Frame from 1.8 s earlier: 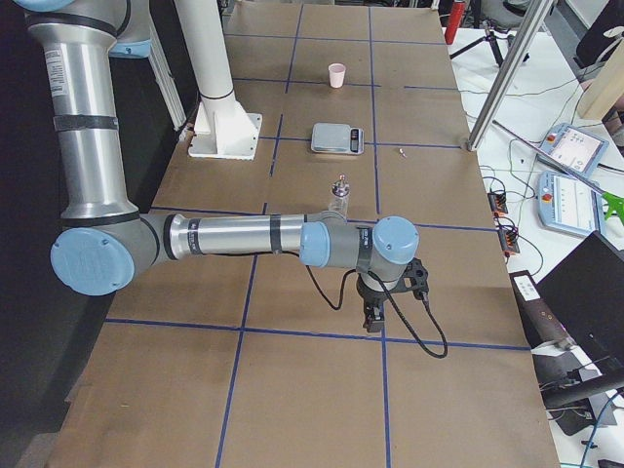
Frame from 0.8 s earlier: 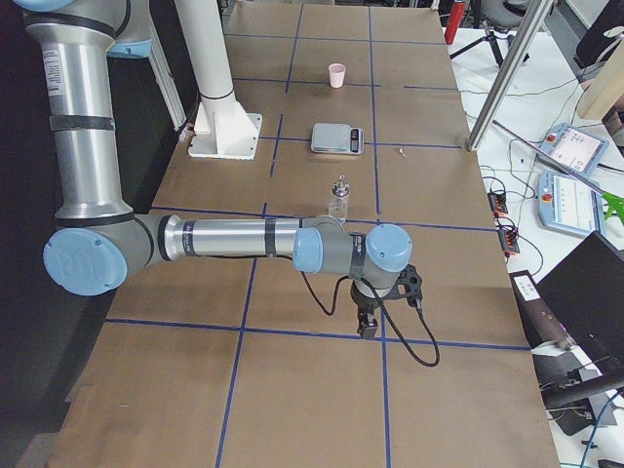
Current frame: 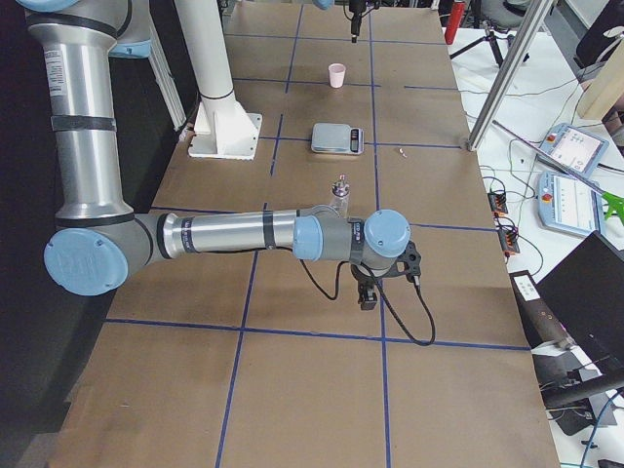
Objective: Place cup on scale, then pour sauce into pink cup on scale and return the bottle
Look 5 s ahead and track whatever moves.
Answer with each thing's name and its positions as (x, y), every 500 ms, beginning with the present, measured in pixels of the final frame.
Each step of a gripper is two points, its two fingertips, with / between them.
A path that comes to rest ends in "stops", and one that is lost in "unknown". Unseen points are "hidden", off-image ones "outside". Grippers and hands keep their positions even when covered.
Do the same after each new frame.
pink cup: (336, 75) (336, 75) (336, 75) (337, 75) (338, 78) (341, 97) (339, 111) (333, 121) (334, 123) stops
robot's left gripper: (356, 41)/(353, 48) (343, 59)/(340, 65) (338, 65)/(335, 71) (336, 71)/(334, 75) (337, 73)/(337, 73) (343, 85)/(344, 86) (333, 112)/(333, 112) (329, 118)/(329, 118) (331, 120)/(331, 120) (330, 115)/(333, 120) (338, 97)/(341, 101)
robot's right gripper: (357, 267)/(362, 301) (355, 260)/(360, 293) (353, 261)/(357, 294) (352, 261)/(357, 293) (352, 261)/(357, 293) (353, 255)/(358, 287) (354, 241)/(361, 272) (353, 234)/(360, 266) (351, 229)/(358, 260) (349, 217)/(357, 247) (341, 191)/(349, 220)

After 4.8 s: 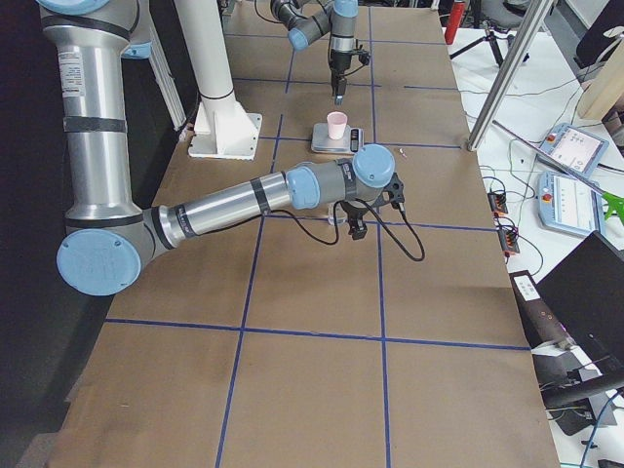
robot's left gripper: (334, 105)/(336, 110) (344, 87)/(348, 90) (351, 81)/(354, 85) (359, 77)/(362, 81) (367, 74)/(369, 78) stops
robot's right gripper: (344, 202)/(352, 232) (341, 178)/(349, 204) (327, 161)/(330, 186) (318, 168)/(320, 191) (322, 171)/(321, 190) (333, 174)/(332, 193) (334, 183)/(334, 204) (332, 195)/(332, 215) (332, 197)/(333, 216) (336, 200)/(336, 219) (341, 202)/(341, 221)

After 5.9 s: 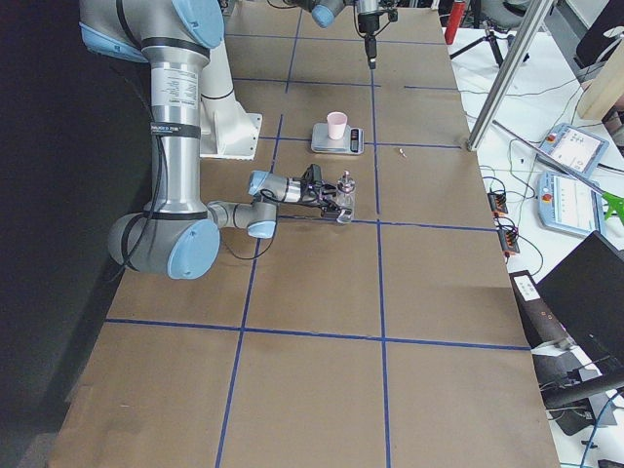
clear glass sauce bottle with metal spout: (345, 199) (349, 177) (352, 156) (350, 148) (347, 142) (344, 137) (341, 133) (340, 129) (341, 128) (342, 126) (343, 123)
robot's left gripper: (369, 71)/(371, 74) (369, 69)/(371, 72) (370, 66)/(372, 70) (374, 62)/(377, 65) (376, 61)/(378, 64) (376, 61)/(379, 64) (375, 60)/(378, 63) (374, 59)/(377, 62) (374, 58)/(377, 61) stops
robot's right gripper: (349, 199)/(351, 212) (351, 173)/(355, 185) (356, 159)/(359, 167) (353, 147)/(356, 151) (349, 141)/(353, 143) (346, 147)/(351, 141) (343, 142)/(347, 131) (343, 140)/(347, 127) (345, 137)/(348, 122) (346, 135)/(349, 119) (347, 132)/(350, 117)

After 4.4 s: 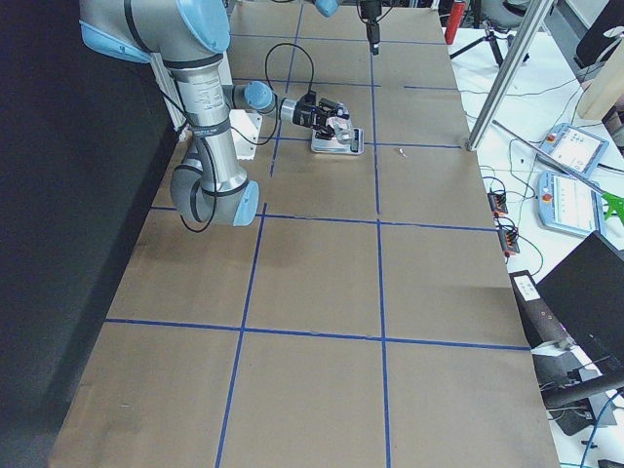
clear glass sauce bottle with metal spout: (342, 127) (343, 124) (341, 126) (337, 131) (335, 139) (339, 164) (343, 180) (344, 187) (343, 192) stops
robot's left gripper: (372, 58)/(375, 60) (370, 57)/(372, 59) (370, 55)/(373, 58) (371, 54)/(373, 56) (372, 54)/(374, 56) (373, 53)/(375, 55) (373, 52)/(375, 54) (373, 52)/(375, 54) (374, 52)/(376, 53) (376, 51)/(378, 53) (387, 33)/(385, 38)
robot's right gripper: (346, 135)/(349, 120) (347, 132)/(350, 117) (344, 136)/(347, 125) (338, 132)/(340, 133) (339, 142)/(340, 150) (344, 165)/(343, 177) (350, 181)/(348, 193) (349, 192)/(347, 204) (348, 195)/(346, 208) (346, 187)/(344, 206) (336, 183)/(333, 203)

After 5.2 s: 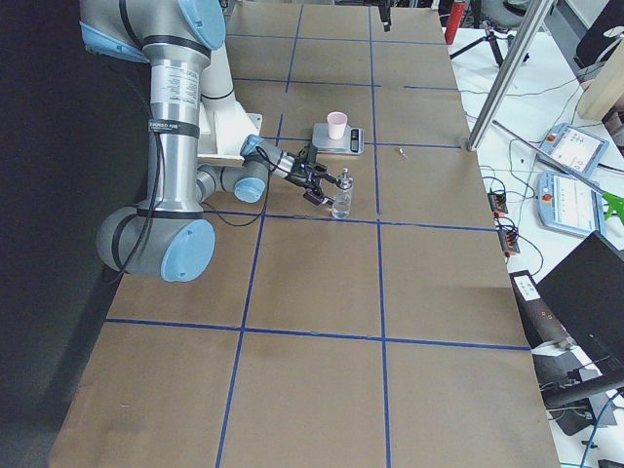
robot's left gripper: (387, 26)/(384, 32) (385, 12)/(380, 20) (381, 13)/(375, 21) (376, 12)/(371, 21) (371, 1)/(366, 10) outside/(360, 8) stops
robot's right gripper: (330, 181)/(328, 201) (310, 186)/(308, 207) (303, 203)/(302, 224) (318, 240)/(322, 264) (347, 274)/(355, 302) (355, 303)/(361, 336) (354, 307)/(359, 341) (357, 303)/(362, 338) (365, 300)/(373, 333) (365, 294)/(371, 327) (364, 295)/(370, 328)

